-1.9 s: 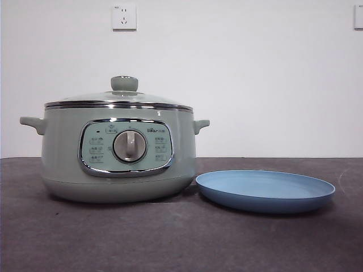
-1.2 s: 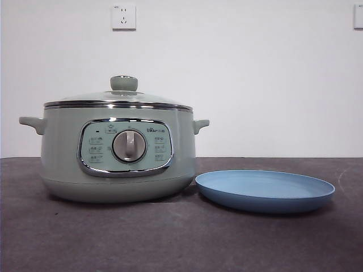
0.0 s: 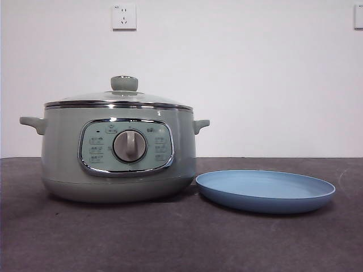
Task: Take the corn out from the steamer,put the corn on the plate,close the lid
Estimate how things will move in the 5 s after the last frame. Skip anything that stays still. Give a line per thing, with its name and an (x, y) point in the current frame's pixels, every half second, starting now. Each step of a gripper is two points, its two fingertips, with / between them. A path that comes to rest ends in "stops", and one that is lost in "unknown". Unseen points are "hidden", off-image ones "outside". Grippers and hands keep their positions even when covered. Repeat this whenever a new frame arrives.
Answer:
glass steamer lid: (119, 97) (119, 97) (119, 97) (119, 97) (119, 97) (119, 97) (119, 97) (119, 97) (119, 97) (119, 92) (95, 26)
left gripper: outside outside outside (70, 26)/(104, 0) (91, 55)/(126, 37) (109, 85)/(145, 78) (112, 92)/(146, 90) (116, 91)/(142, 91) (116, 91)/(142, 91) (115, 86)/(141, 85) (92, 14)/(117, 13)
right gripper: outside (339, 0)/(342, 3) (346, 17)/(349, 19) (347, 18)/(349, 20) (347, 18)/(349, 20) (347, 18)/(349, 20) (347, 18)/(349, 20) (351, 21)/(354, 24) (351, 22)/(354, 24) (351, 21)/(354, 24) (339, 13)/(341, 17)

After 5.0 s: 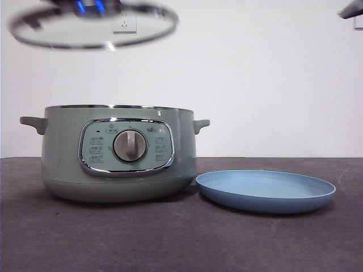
glass steamer lid: (94, 24) hidden hidden hidden hidden hidden hidden hidden hidden hidden (65, 7)
yellow corn cob: hidden hidden hidden hidden hidden hidden (155, 32) (255, 46) (261, 155) (268, 175) (268, 182)
right gripper: (338, 13)/(341, 16) (261, 0)/(271, 26) (151, 3)/(185, 40) (91, 65)/(139, 87) (101, 135)/(149, 142) (104, 140)/(140, 142) (132, 37)/(158, 31) (231, 52)/(256, 37) (235, 153)/(259, 147) (238, 173)/(273, 172) (249, 99)/(296, 110)

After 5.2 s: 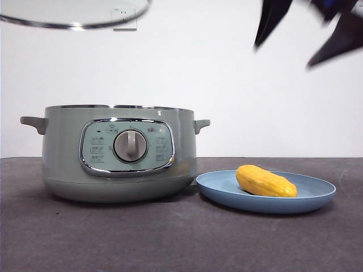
glass steamer lid: (65, 7) (100, 63) (112, 83) (118, 94) (122, 95) (119, 97) stops
left gripper: outside (99, 48)/(126, 47) (109, 74)/(136, 74) (116, 88)/(142, 88) (119, 90)/(145, 89) (117, 91)/(143, 91) (115, 91)/(143, 91) (108, 76)/(144, 70) (97, 26)/(136, 7) outside outside

